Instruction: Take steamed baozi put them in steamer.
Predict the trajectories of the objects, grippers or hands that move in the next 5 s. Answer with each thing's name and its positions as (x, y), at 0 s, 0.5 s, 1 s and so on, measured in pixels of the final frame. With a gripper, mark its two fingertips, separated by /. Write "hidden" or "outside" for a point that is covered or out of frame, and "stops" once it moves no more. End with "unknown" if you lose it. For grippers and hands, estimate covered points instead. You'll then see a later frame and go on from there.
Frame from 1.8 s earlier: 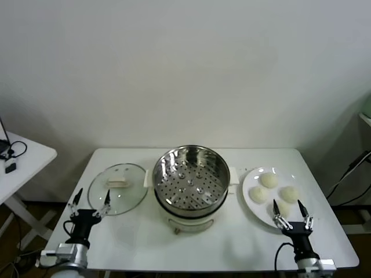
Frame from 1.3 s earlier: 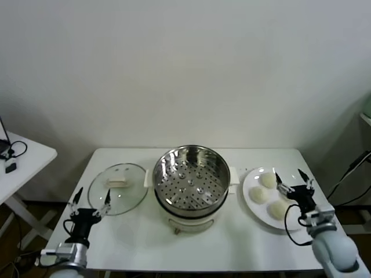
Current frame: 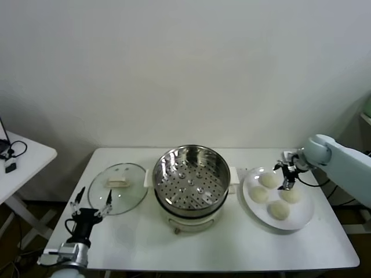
white baozi: (269, 180) (269, 180) (269, 180) (266, 176) (260, 164) (254, 153) (233, 145) (203, 151) (195, 162) (193, 164) (191, 166)
robot's left gripper: (83, 189)/(109, 191) (81, 191)/(107, 193) (79, 193)/(105, 195) (78, 193)/(104, 196) (78, 193)/(104, 195) (74, 193)/(100, 195) (73, 193)/(99, 195) (70, 195)/(97, 196) stops
robot's right gripper: (275, 171)/(279, 190) (274, 165)/(278, 183) (270, 169)/(274, 186) (269, 172)/(273, 190) (267, 174)/(270, 187) (258, 155)/(264, 168) (213, 134)/(227, 146) (189, 155)/(206, 162) (187, 162)/(203, 166) (182, 163)/(200, 168) (185, 155)/(205, 163)

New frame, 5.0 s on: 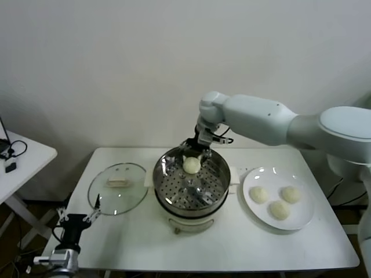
white baozi: (259, 195) (259, 195) (259, 195) (258, 195) (258, 195) (257, 195) (233, 183) (209, 172) (185, 160) (179, 170) (173, 179)
robot's left gripper: (69, 195)/(97, 196) (66, 194)/(93, 194) (65, 195)/(92, 195) (65, 197)/(92, 197) stops
robot's right gripper: (185, 155)/(205, 163) (233, 144)/(248, 160) (258, 169)/(266, 189) (259, 180)/(264, 200) (257, 185)/(261, 203) (257, 188)/(260, 201) (258, 171)/(262, 184) (227, 143)/(231, 158) (183, 157)/(187, 172) (174, 172)/(177, 186) (171, 169)/(175, 186)

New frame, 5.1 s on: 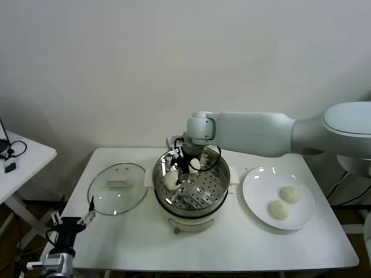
white baozi: (279, 210) (279, 210) (279, 210) (279, 210) (279, 208) (277, 200) (275, 192) (256, 189) (226, 190) (196, 191) (195, 195)
robot's right gripper: (172, 167)/(177, 187) (205, 159)/(212, 180) (262, 171)/(272, 192) (280, 194)/(290, 215) (277, 201)/(286, 222) (276, 201)/(283, 219) (274, 195)/(281, 211) (247, 157)/(259, 172) (204, 159)/(221, 170) (187, 189)/(205, 196) (181, 191)/(203, 199)

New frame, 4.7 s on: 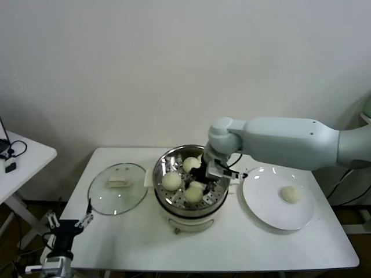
white baozi: (290, 195) (290, 195) (290, 195) (290, 195) (290, 195) (290, 195) (288, 188) (284, 178) (271, 165) (231, 150) (215, 165)
robot's right gripper: (185, 192)/(202, 198) (184, 187)/(207, 196) (219, 156)/(239, 171) (276, 156)/(288, 177) (298, 179)/(306, 200) (295, 184)/(301, 204) (289, 186)/(294, 204) (289, 186)/(293, 199) (272, 156)/(277, 170) (228, 141)/(233, 157) (213, 160)/(219, 175)

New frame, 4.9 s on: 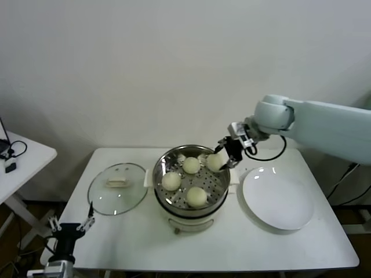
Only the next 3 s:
white baozi: (215, 163) (214, 173) (213, 180) stops
robot's right gripper: (214, 156)/(220, 172) (212, 167)/(218, 182) (211, 160)/(218, 181) (218, 126)/(215, 148) (239, 113)/(225, 130) (267, 133)/(247, 142) (283, 170)/(260, 172)

